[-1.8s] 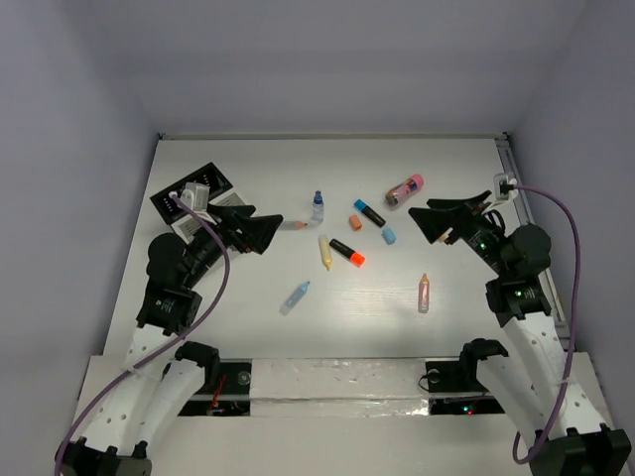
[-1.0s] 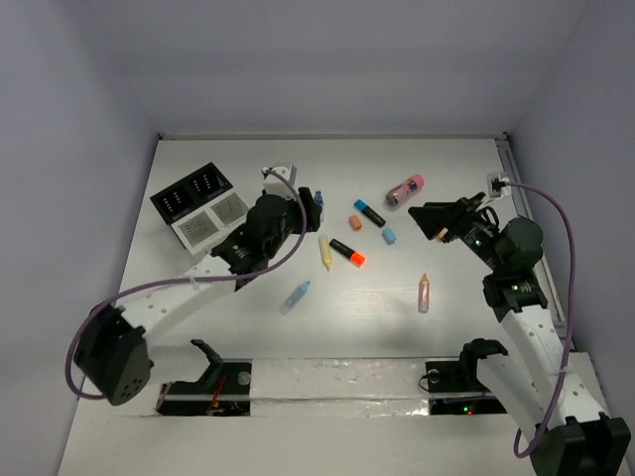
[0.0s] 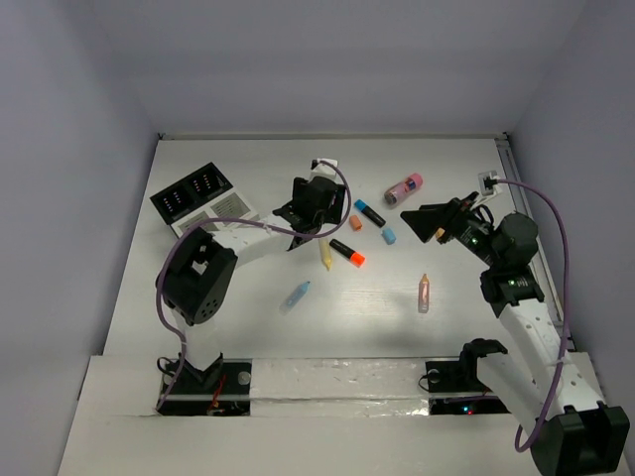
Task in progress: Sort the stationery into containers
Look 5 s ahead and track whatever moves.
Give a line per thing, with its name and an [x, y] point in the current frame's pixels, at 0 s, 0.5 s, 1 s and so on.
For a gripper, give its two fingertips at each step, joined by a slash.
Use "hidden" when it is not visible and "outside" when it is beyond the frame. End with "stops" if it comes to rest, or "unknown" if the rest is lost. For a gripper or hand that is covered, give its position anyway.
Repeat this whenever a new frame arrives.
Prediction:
robot's left gripper: [308, 203]/[333, 208] [307, 202]/[329, 206] [315, 203]/[325, 205] [313, 154]/[324, 155] [196, 153]/[208, 149] [197, 169]/[207, 166] [195, 176]/[211, 172] [187, 171]/[214, 163] [211, 160]/[242, 157] [236, 216]/[266, 222] [249, 225]/[279, 237]
robot's right gripper: [402, 212]/[418, 206] [400, 213]/[415, 207] [399, 213]/[413, 208] [394, 214]/[407, 209] [387, 217]/[401, 213] [384, 219]/[399, 215] [382, 221]/[397, 217] [386, 219]/[403, 217] [397, 198]/[418, 205] [393, 180]/[419, 192] [386, 192]/[409, 205]

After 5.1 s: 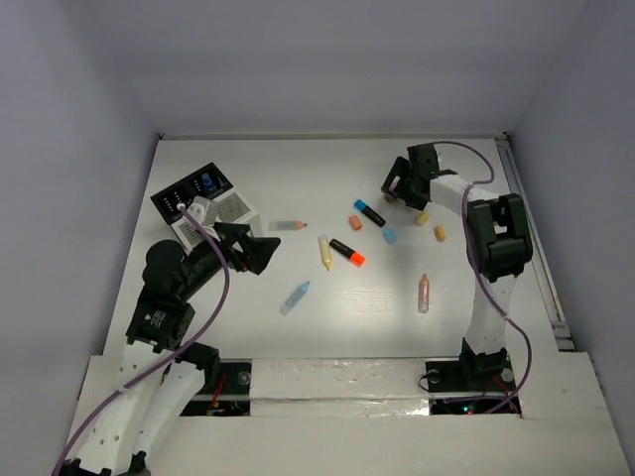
clear tube with pink lid: [402, 187] [401, 186] [340, 190] [324, 222] [314, 236] [315, 227] [298, 216] [222, 186] hidden hidden hidden
robot's left gripper: [250, 225]/[280, 238] [254, 225]/[284, 236] [276, 206]/[300, 206] [300, 208]/[322, 208] [304, 213]/[324, 212] [306, 213]/[317, 213] [294, 199]/[307, 198] [181, 162]/[197, 153] [146, 173]/[162, 164] [148, 176]/[163, 168] [154, 189]/[169, 181]
robot's right gripper: [385, 190]/[407, 203] [383, 189]/[398, 194] [337, 215]/[348, 204] [327, 252]/[334, 238] [316, 260]/[323, 245] [315, 253]/[323, 240] [313, 246]/[332, 226] [342, 237]/[367, 222] [344, 240]/[370, 226] stops

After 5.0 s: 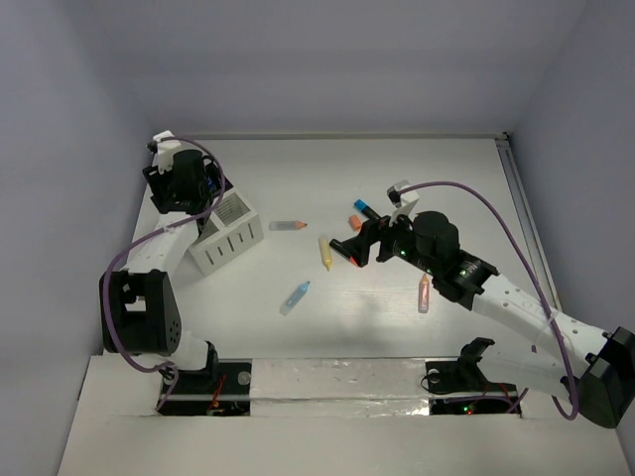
black highlighter with blue cap: [370, 213] [370, 213] [370, 213] [370, 213] [370, 213] [371, 212] [372, 201] [345, 159] [245, 173] [219, 198] [224, 213]
robot's left gripper: [154, 189]/[169, 181] [145, 173]/[175, 157] [207, 171]/[226, 168] [251, 225]/[268, 229] [254, 231]/[273, 237] [252, 231]/[271, 236] [252, 231]/[271, 236] [250, 230]/[269, 235] [239, 221]/[268, 235] stops
robot's right gripper: [342, 241]/[368, 228] [344, 240]/[370, 229] [360, 239]/[368, 237] [360, 211]/[373, 208] [355, 208]/[373, 199] [357, 211]/[370, 204] [364, 200]/[370, 196] [334, 145]/[341, 142] [237, 159]/[241, 157] [211, 184]/[216, 180] [212, 187]/[221, 180]

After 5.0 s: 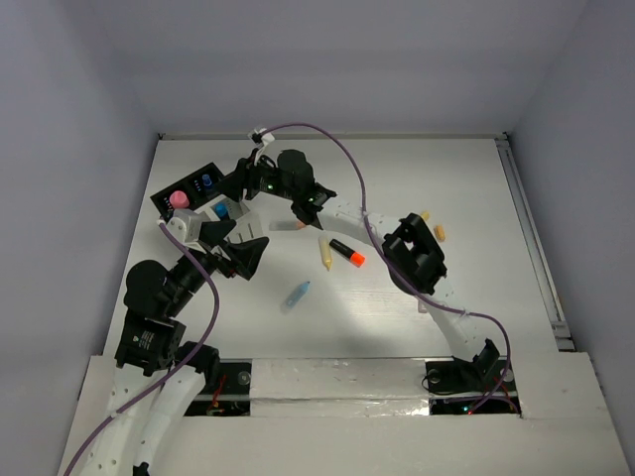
black highlighter with orange cap: [347, 252] [347, 252] [347, 252] [347, 252] [350, 251] [346, 235] [256, 175] [217, 196] hidden hidden [230, 220]
robot's right gripper: [212, 187]/[221, 180] [274, 201]/[277, 199] [337, 232]/[350, 224] [338, 250]/[353, 240] [340, 248]/[348, 243] [335, 229]/[341, 225] [249, 167]/[253, 165] [212, 186]/[216, 183] [217, 192]/[222, 188] [216, 193]/[229, 184] [283, 203]/[288, 201]

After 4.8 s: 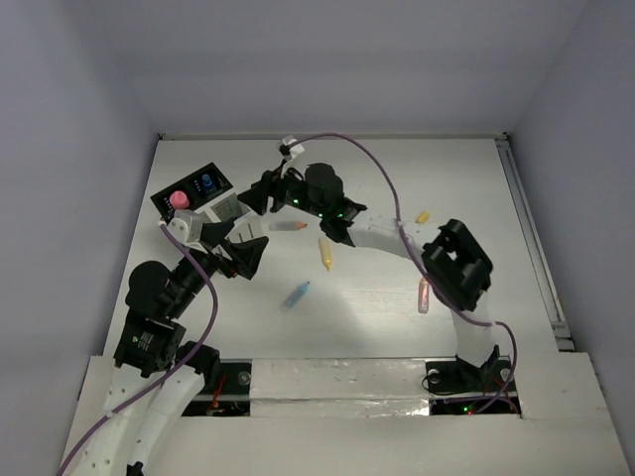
light blue uncapped highlighter: [295, 297] [295, 297] [295, 297] [292, 296] [289, 292] [298, 272] [311, 241] [290, 219] [283, 220] [282, 225] [286, 231]
robot's left gripper: [235, 221]/[268, 236] [238, 221]/[269, 235] [239, 221]/[270, 235] [238, 221]/[269, 235] [236, 221]/[267, 234] [235, 221]/[266, 233] [240, 224]/[264, 233] [266, 236]/[283, 240] [279, 236]/[294, 238] [284, 234]/[289, 234] [288, 239]/[292, 240]
robot's right gripper: [239, 193]/[252, 185] [308, 243]/[316, 240] [291, 312]/[310, 303] [276, 300]/[295, 291] [278, 292]/[291, 286] [286, 287]/[292, 284] [306, 226]/[312, 224] [285, 211]/[291, 209] [275, 214]/[281, 212] [275, 223]/[280, 221] [291, 220]/[307, 215]

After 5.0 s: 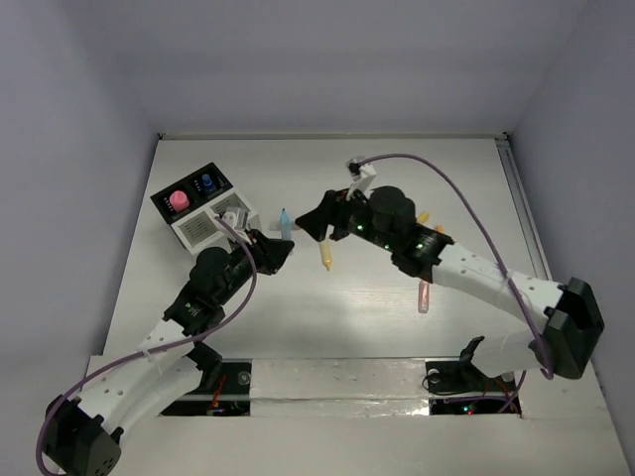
light blue uncapped highlighter: [286, 231] [295, 237] [305, 244] stops
robot's left gripper: [288, 240]/[292, 241] [304, 250]/[308, 252] stops
robot's right gripper: [297, 217]/[313, 212] [382, 232]/[385, 232] [371, 254]/[386, 255] [372, 241]/[386, 244] [375, 236]/[390, 239] [373, 227]/[390, 230] [376, 223]/[393, 225] [379, 222]/[395, 221] [378, 223]/[393, 220] [375, 226]/[390, 222] [378, 227]/[385, 225]

